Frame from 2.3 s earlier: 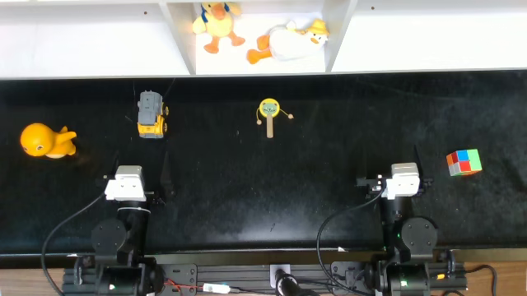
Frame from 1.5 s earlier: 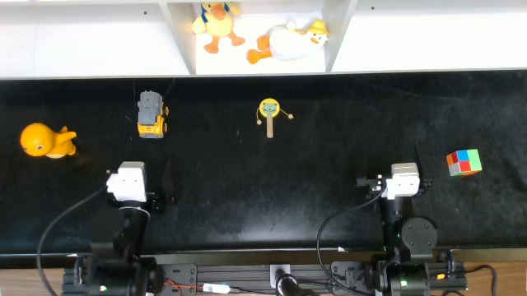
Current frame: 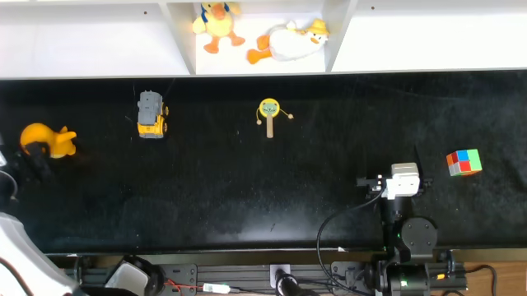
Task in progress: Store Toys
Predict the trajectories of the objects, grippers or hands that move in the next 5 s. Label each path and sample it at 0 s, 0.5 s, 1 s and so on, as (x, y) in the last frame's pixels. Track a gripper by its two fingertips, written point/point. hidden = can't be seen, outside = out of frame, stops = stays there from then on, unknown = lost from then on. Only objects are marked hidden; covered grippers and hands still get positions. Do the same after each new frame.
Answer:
orange dinosaur toy: (48, 141) (48, 141) (48, 138) (50, 120) (50, 84) (48, 64) (52, 58) (57, 52) (58, 47) stops
left gripper: (12, 140)/(54, 155) (22, 137)/(54, 150) (30, 133)/(55, 144) (31, 115)/(55, 127) (31, 79)/(55, 90) (28, 60)/(54, 69) (31, 51)/(56, 61) (36, 45)/(61, 54) (39, 39)/(65, 46) (40, 33)/(71, 38) (38, 48)/(82, 52)

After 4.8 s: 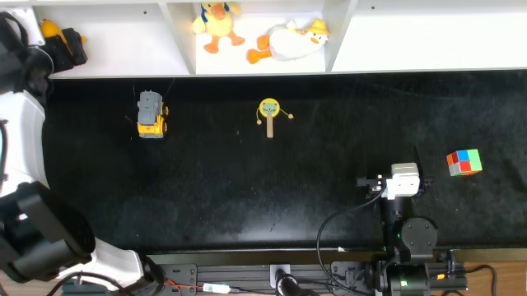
yellow and grey toy truck: (152, 115) (152, 115) (152, 115) (152, 115) (150, 116) (147, 117) (142, 81) (144, 39) (148, 40) stops
left gripper: (33, 30)/(77, 37) (44, 76)/(90, 75) (120, 113)/(165, 115) (126, 108)/(168, 112) (130, 109)/(164, 112) (133, 112)/(157, 114) (125, 77)/(152, 79) (127, 34)/(153, 35) (114, 52)/(158, 56) (94, 144)/(144, 134) (108, 150)/(158, 146)

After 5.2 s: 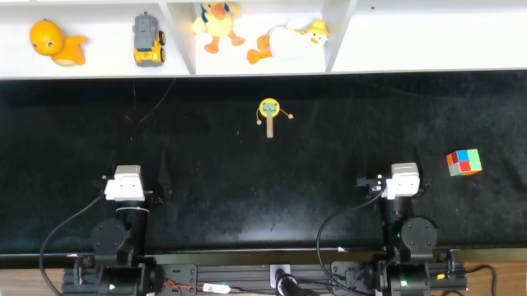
yellow rattle drum: (270, 114) (270, 114) (270, 114) hidden hidden hidden hidden hidden hidden hidden (363, 38)
right gripper: (365, 147)/(415, 145) (365, 147)/(415, 145) (356, 141)/(406, 143) (302, 130)/(346, 132) (259, 122)/(295, 124) (265, 125)/(286, 126) (291, 135)/(307, 136) (318, 144)/(328, 146) (342, 142)/(347, 143) (353, 90)/(358, 91) (361, 48)/(368, 48)

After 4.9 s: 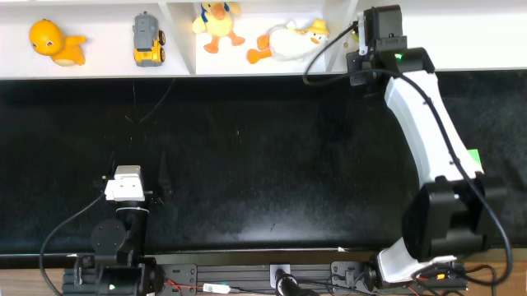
right gripper: (361, 49)/(367, 49) (357, 44)/(369, 44) (359, 100)/(403, 96) (373, 151)/(423, 148) (401, 158)/(450, 163) (426, 160)/(472, 169) (446, 163)/(488, 170) (454, 161)/(490, 168) (454, 157)/(482, 162) (457, 138)/(482, 144) (462, 111)/(487, 118)

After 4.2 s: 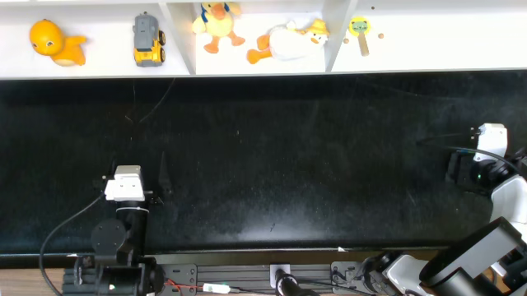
multicoloured puzzle cube: hidden hidden hidden (475, 78) (457, 51) (451, 47) stops
right gripper: (455, 155)/(479, 160) (459, 127)/(484, 134) (464, 100)/(489, 107) (464, 73)/(489, 81) (446, 46)/(470, 52) (433, 39)/(474, 49) (417, 102)/(461, 113) (362, 145)/(413, 146) (352, 156)/(402, 145) (353, 150)/(403, 142) (353, 150)/(403, 142)

